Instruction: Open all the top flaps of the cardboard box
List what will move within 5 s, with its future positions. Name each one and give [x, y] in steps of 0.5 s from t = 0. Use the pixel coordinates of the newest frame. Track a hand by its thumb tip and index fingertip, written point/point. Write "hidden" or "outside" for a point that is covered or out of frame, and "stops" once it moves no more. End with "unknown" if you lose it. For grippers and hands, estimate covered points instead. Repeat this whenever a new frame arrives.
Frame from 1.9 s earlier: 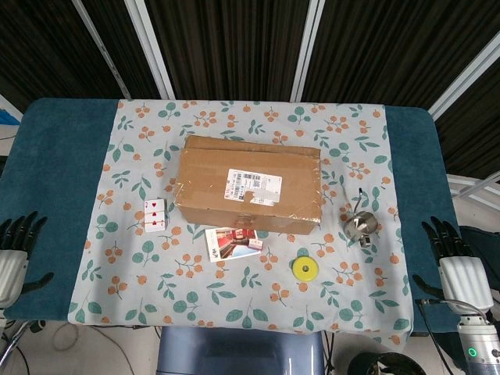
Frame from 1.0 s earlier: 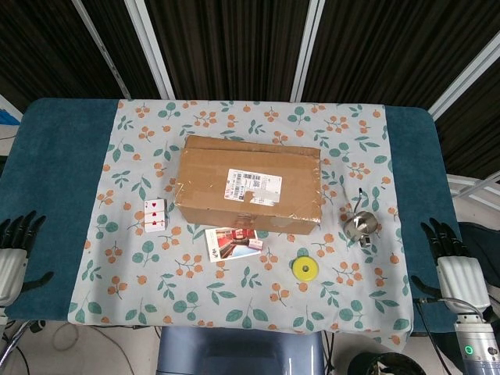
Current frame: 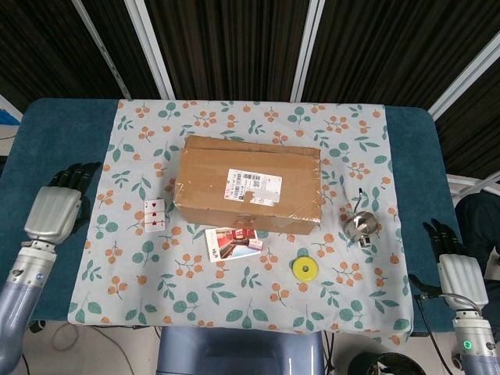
brown cardboard box: [249, 185] [249, 185] [249, 185] [249, 185] [249, 185] [251, 185] [251, 186] [248, 202] stops
left robot hand: [87, 202]/[100, 163] [162, 169]/[181, 136] [203, 162]/[222, 133] [214, 166]/[231, 142] [216, 164]/[229, 145] [224, 155]/[242, 141] [229, 168]/[252, 157] [223, 203]/[251, 199] [211, 218]/[232, 173] [128, 206]/[127, 150] [70, 227]/[55, 176]
right robot hand: [409, 275]/[423, 223] [410, 274]/[426, 222] [411, 273]/[428, 221] [411, 272]/[430, 220] [411, 272]/[430, 220] [412, 272]/[430, 220] [412, 271]/[431, 220] [412, 271]/[432, 220] [413, 272]/[433, 221] [411, 261]/[434, 207] [368, 223]/[379, 163]

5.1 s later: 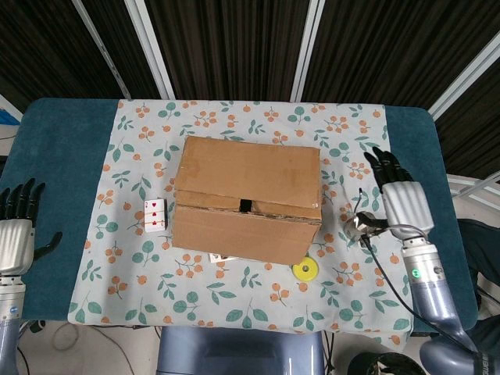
brown cardboard box: [248, 199] [248, 199] [248, 199] [248, 199] [248, 199] [248, 190] [248, 180] [248, 199] stops
left robot hand: [61, 233]/[44, 184] [62, 232]/[43, 184] [61, 228]/[40, 178] [61, 229]/[41, 178] [62, 234]/[45, 185] [64, 235]/[47, 186] [62, 235]/[45, 186] [62, 234]/[45, 184] [65, 237]/[48, 185] [76, 241]/[68, 190] [117, 220]/[131, 181]
right robot hand: [357, 215]/[365, 153] [308, 217]/[305, 159] [298, 212]/[295, 155] [297, 207]/[296, 152] [294, 188]/[293, 127] [295, 139]/[299, 79] [304, 105]/[315, 46] [302, 110]/[316, 55] [325, 155]/[337, 97] [409, 230]/[427, 173] [416, 248]/[437, 195]

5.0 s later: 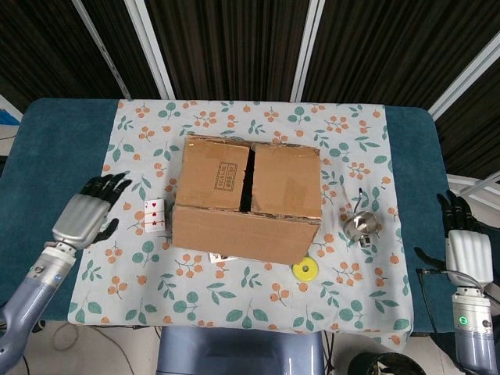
brown cardboard box: [248, 199] [248, 199] [248, 199] [247, 199] [245, 200] [245, 198] [243, 197] [234, 195] [239, 199] stops
left robot hand: [117, 220]/[131, 181] [199, 198]/[229, 174] [245, 205]/[274, 187] [250, 208]/[274, 194] [244, 205]/[264, 194] [233, 195]/[256, 182] [201, 183]/[225, 169] [141, 186]/[165, 166] [102, 194]/[122, 172] [75, 220]/[77, 168] [55, 240]/[40, 189]
right robot hand: [416, 248]/[437, 195] [416, 247]/[442, 195] [418, 247]/[446, 195] [419, 246]/[447, 195] [418, 246]/[446, 195] [417, 246]/[446, 195] [415, 247]/[444, 195] [414, 248]/[444, 196] [416, 247]/[446, 196] [409, 238]/[430, 184] [331, 198]/[320, 145]

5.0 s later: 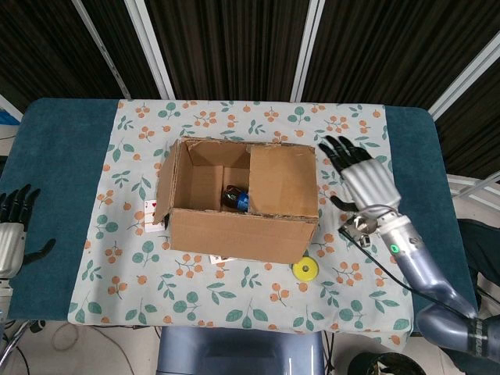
brown cardboard box: [241, 200] [241, 200] [241, 200] [241, 200] [241, 200] [241, 200] [241, 199] [246, 197] [256, 186] [268, 180] [262, 184]
cola bottle with blue label: [248, 202] [248, 202] [248, 202] [248, 202] [248, 202] [248, 202] [248, 202] [253, 200] [262, 194] [275, 180] [266, 185]
small pink can: hidden hidden hidden hidden hidden hidden [266, 192] [271, 190] [278, 185] [294, 173] [306, 176]
small beige and red patterned item: hidden hidden hidden hidden hidden hidden [294, 213] [299, 210] [305, 207] [311, 207] [305, 208]
right robot hand: [331, 198]/[320, 145] [255, 184]/[238, 170] [229, 199]/[212, 177] [240, 203]/[225, 186] [250, 201]/[235, 187] [258, 198]/[241, 183] [267, 186]/[248, 166] [295, 172]/[276, 145] [329, 163]/[312, 129] [349, 159]/[332, 129] [346, 158]/[327, 134]

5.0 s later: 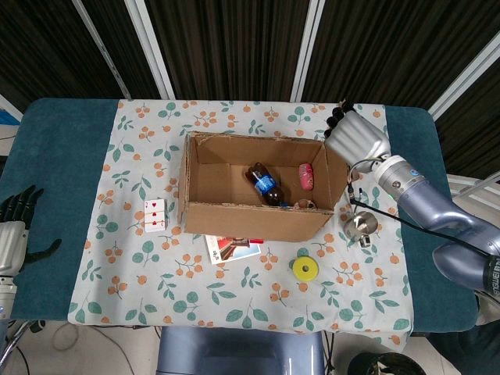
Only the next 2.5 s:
left robot hand: [60, 240]/[43, 189] [60, 240]/[43, 189] [61, 240]/[43, 189] [61, 242]/[44, 191] [56, 250]/[43, 197] [50, 260]/[40, 205]
right robot hand: [346, 158]/[327, 134] [342, 156]/[319, 134] [360, 153]/[338, 129] [385, 160]/[367, 132] [400, 193]/[392, 148] [414, 239]/[417, 181]

